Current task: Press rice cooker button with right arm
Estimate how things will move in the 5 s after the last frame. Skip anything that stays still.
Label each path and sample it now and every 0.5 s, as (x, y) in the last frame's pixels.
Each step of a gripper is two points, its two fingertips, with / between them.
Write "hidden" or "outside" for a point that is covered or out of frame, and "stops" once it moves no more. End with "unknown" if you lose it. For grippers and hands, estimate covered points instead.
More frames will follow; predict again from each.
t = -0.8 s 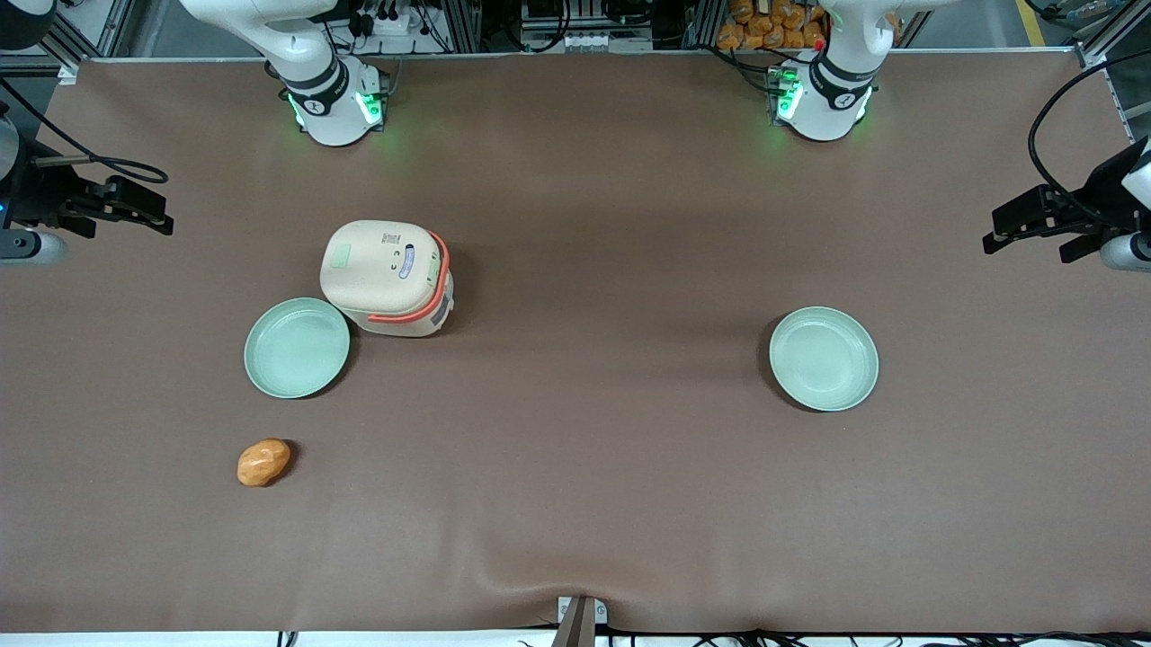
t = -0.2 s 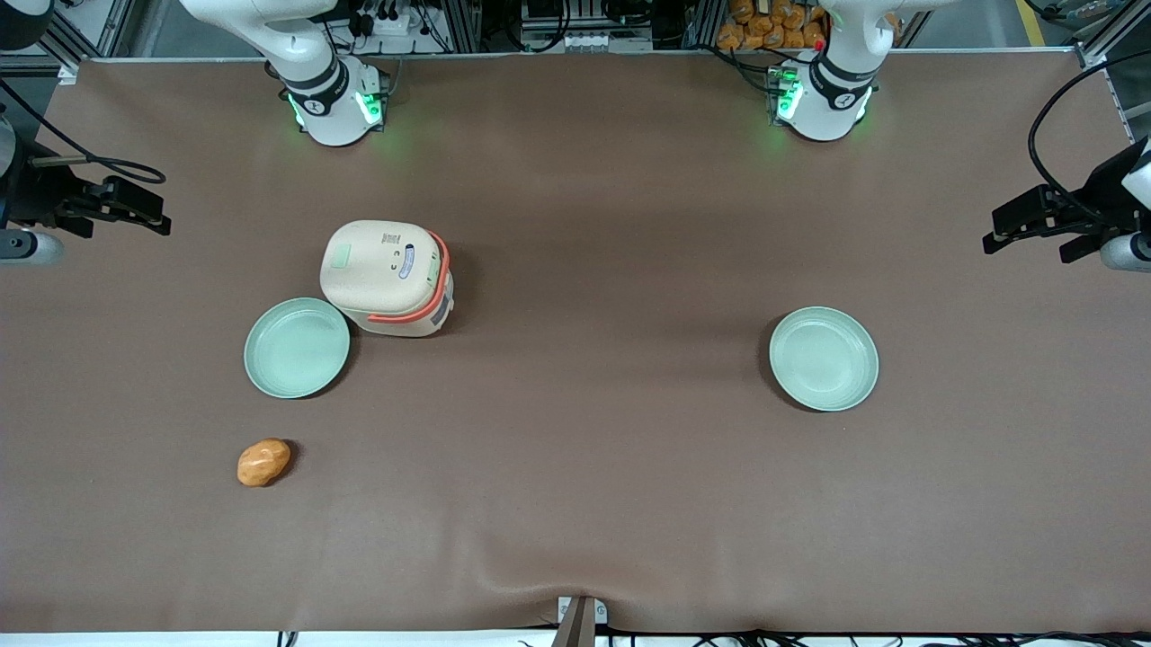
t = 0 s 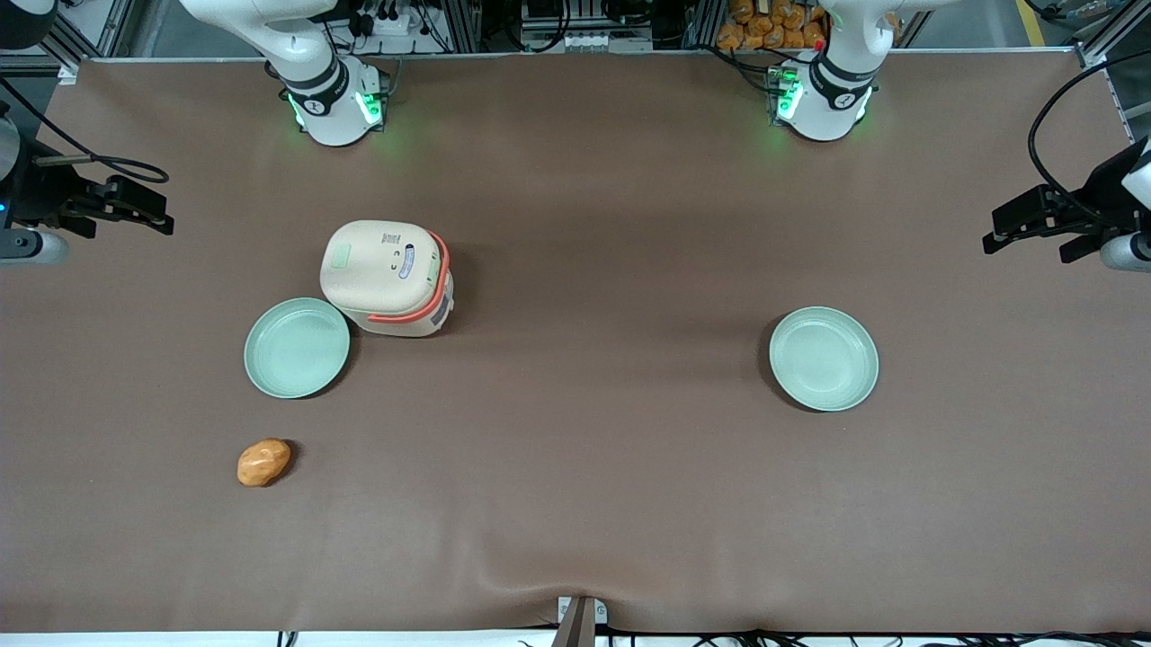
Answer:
gripper: (100, 232)/(171, 228) (149, 228)/(220, 217) (226, 260)/(276, 250) (309, 268)/(315, 267) (326, 272)/(326, 272) (330, 264)/(330, 264) stops

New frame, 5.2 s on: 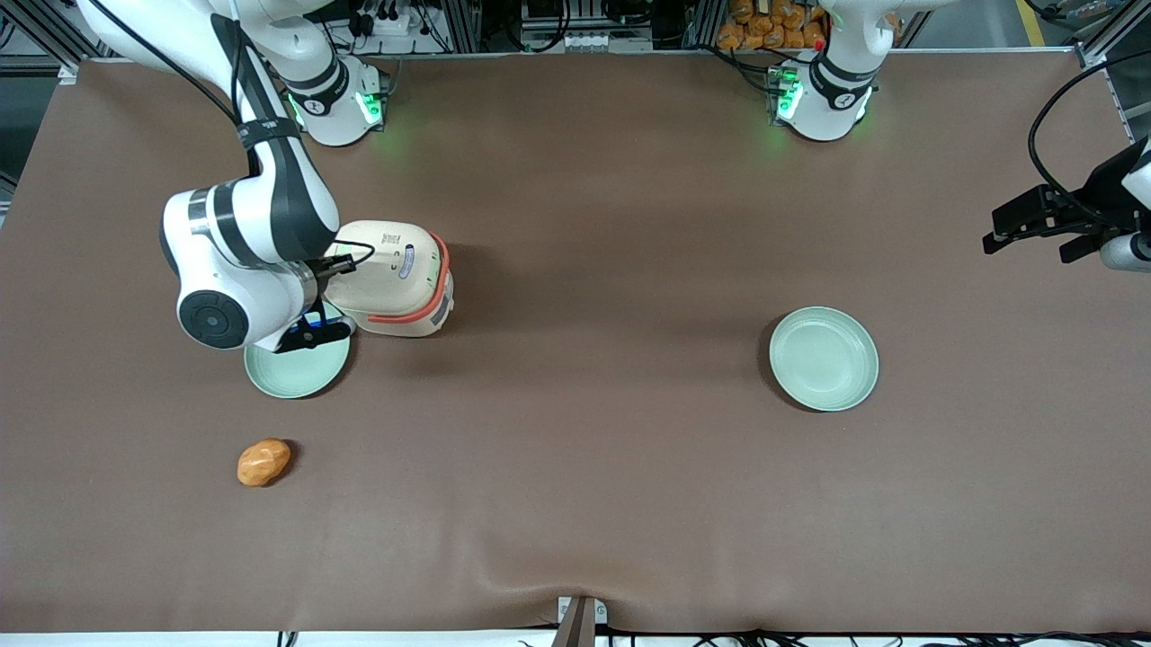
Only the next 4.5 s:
white rice cooker lid: (381, 266) (381, 266) (381, 265) (383, 260) (395, 243) (404, 243) stops
gripper: (334, 261)/(335, 261) (335, 260)/(336, 260) (337, 259)/(337, 259) (338, 261)/(342, 260) (293, 264)/(336, 250) (244, 254)/(307, 235) (146, 229)/(220, 214) (57, 209)/(136, 203) (59, 203)/(136, 197) (72, 202)/(146, 195)

